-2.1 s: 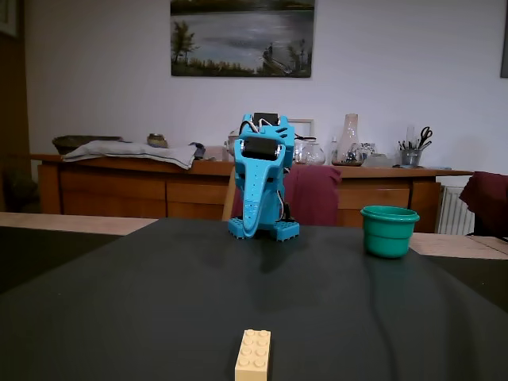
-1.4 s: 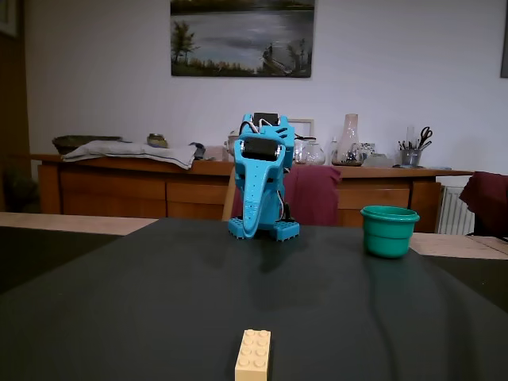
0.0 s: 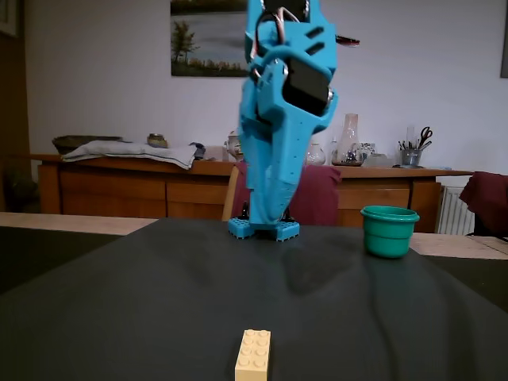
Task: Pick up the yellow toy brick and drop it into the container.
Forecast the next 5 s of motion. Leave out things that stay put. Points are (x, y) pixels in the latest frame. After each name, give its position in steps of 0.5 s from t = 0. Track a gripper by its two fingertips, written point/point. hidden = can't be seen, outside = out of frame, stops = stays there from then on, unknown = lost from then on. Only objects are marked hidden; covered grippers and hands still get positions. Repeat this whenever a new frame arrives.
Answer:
yellow toy brick: (253, 357) (253, 357) (253, 357) (253, 357) (253, 357) (253, 357) (249, 357) (226, 357) (292, 287) (358, 218) (409, 163)
gripper: (273, 224)/(273, 224) (203, 260)/(203, 260) (277, 271)/(277, 271) (260, 278)/(297, 280) (242, 312)/(305, 316) (197, 347)/(259, 355) (200, 349)/(261, 356) (205, 362)/(219, 364) (219, 343)/(232, 345) (367, 202)/(379, 201) (397, 171)/(404, 170)

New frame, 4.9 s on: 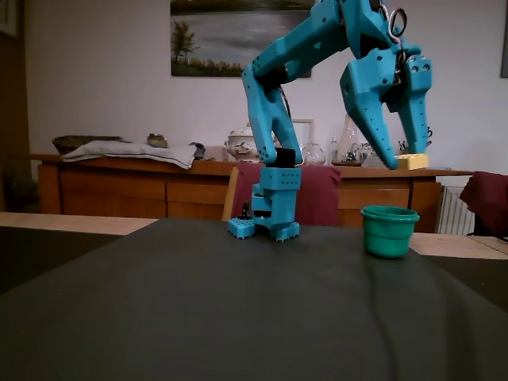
yellow toy brick: (411, 162) (401, 167) (393, 171) (396, 174) (394, 185) hidden hidden hidden hidden hidden hidden
gripper: (398, 170)/(406, 168) (386, 173)/(391, 172) (384, 172)/(389, 172) (386, 174)/(392, 173) (385, 186)/(390, 186) (385, 187)/(392, 186) (413, 110)/(413, 110) outside (225, 23)/(225, 23) (228, 157)/(228, 157) (244, 222)/(244, 222)

